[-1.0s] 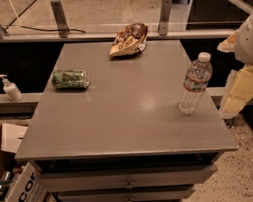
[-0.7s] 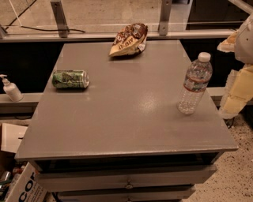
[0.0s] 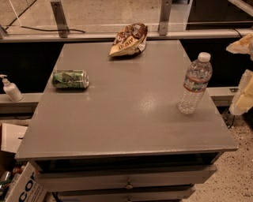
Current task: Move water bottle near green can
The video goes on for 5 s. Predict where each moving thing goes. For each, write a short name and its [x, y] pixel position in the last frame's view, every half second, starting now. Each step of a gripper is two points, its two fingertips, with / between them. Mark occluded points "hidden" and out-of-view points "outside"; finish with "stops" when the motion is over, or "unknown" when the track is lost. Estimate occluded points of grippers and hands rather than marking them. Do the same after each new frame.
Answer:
clear plastic water bottle: [195, 84] [195, 84] [195, 84] [195, 84] [193, 82] [185, 77] [172, 70] [157, 64] [136, 57] [118, 52] [106, 52]
robot gripper with yellow fingers: [227, 49]/[232, 112] [216, 59]/[226, 116] [203, 67]/[216, 120] [195, 67]/[202, 113] [188, 73]/[190, 104] [179, 75]/[176, 93] [166, 69]/[162, 86] [150, 63]/[146, 81] [129, 56]/[125, 73] [112, 52]/[109, 67] [100, 51]/[97, 67]

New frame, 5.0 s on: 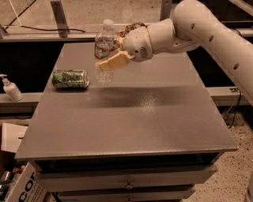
clear plastic water bottle: [106, 52] [101, 61] [96, 63] [97, 65] [98, 67] [98, 68] [97, 68] [96, 68] stops
robot gripper with yellow fingers: [100, 51]/[97, 67] [95, 59]/[92, 74] [91, 60]/[87, 76] [92, 62]/[89, 77] [93, 63]/[90, 79] [95, 63]/[92, 81] [96, 60]/[95, 86] [98, 57]/[99, 90] [110, 56]/[112, 93] [126, 58]/[133, 95] [141, 60]/[154, 97]

